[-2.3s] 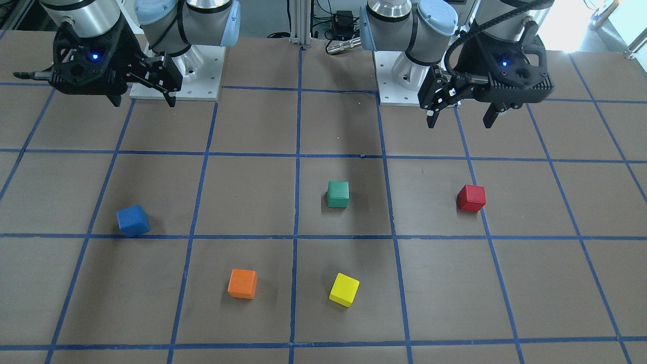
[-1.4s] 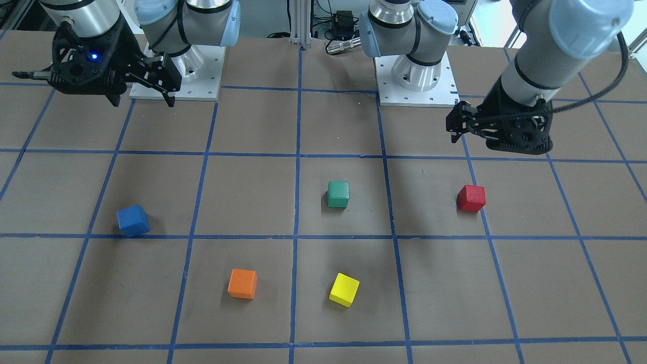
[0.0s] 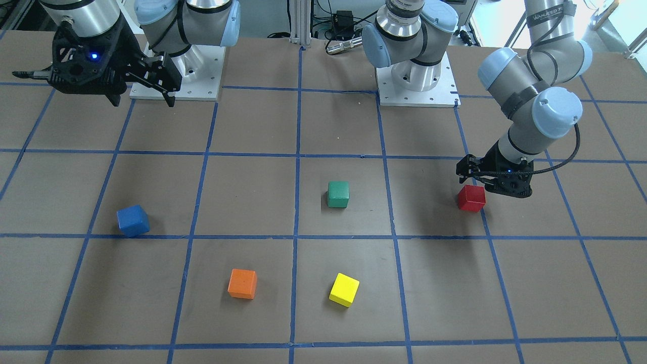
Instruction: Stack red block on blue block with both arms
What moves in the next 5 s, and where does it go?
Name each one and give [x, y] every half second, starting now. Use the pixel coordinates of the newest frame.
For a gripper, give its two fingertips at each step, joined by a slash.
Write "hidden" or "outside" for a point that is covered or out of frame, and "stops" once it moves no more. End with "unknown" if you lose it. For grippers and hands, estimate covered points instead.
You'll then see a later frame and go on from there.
red block: [471, 198] [471, 198] [449, 202] [415, 209] [381, 215] [347, 224] [314, 234] [296, 239] stops
robot's left gripper: [495, 187]/[461, 181] [486, 193]/[454, 186] [480, 200]/[460, 196] [455, 203]/[435, 201] [395, 211]/[373, 210] [332, 223]/[310, 222] [315, 231]/[294, 229] [318, 234]/[281, 230] [365, 222]/[323, 215] [438, 179]/[391, 174] [455, 134]/[406, 130]
robot's right gripper: [171, 104]/[121, 103] [170, 98]/[120, 97] [174, 100]/[124, 100] [176, 109]/[127, 108] [176, 110]/[127, 110] [176, 117]/[128, 117] [177, 122]/[129, 122] [178, 123]/[130, 123] [179, 140]/[131, 140] [216, 188]/[171, 187] [282, 220]/[241, 219]

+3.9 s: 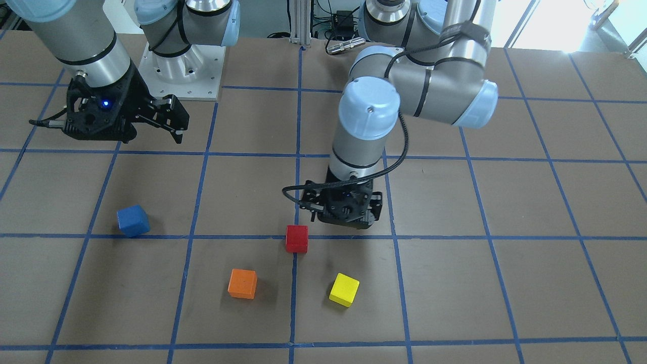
red block: [296, 239] [296, 239] [296, 239] [296, 239] [298, 240] [300, 241] [284, 238] [227, 227] [185, 220] [142, 214] [121, 211]
robot's left gripper: [356, 226]/[314, 219] [434, 184]/[387, 179] [453, 138]/[404, 134] [471, 127]/[424, 124] [470, 129]/[421, 125] [476, 134]/[424, 130] [474, 129]/[423, 125] [471, 130]/[420, 126] stops
robot's right gripper: [178, 135]/[130, 135] [208, 183]/[162, 181] [276, 219]/[235, 217] [305, 223]/[267, 223] [312, 228]/[275, 229] [314, 233]/[290, 234] [307, 234]/[285, 234] [223, 212]/[197, 211] [158, 189]/[132, 192] [133, 197]/[108, 203] [133, 206]/[109, 212]

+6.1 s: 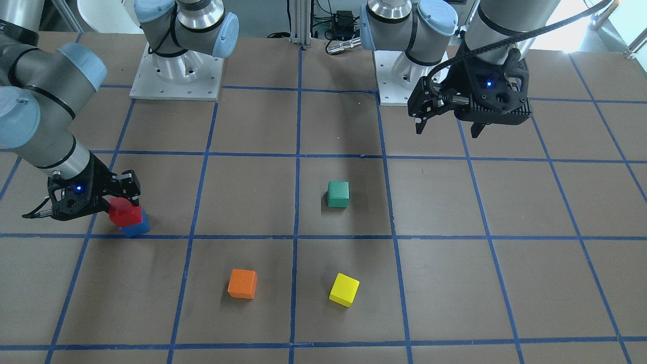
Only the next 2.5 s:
robot's right gripper: [140, 202]/[112, 210] [133, 197]/[91, 207] [117, 158]/[71, 164] [135, 125]/[89, 123] [174, 117]/[127, 112] [185, 115]/[138, 110]

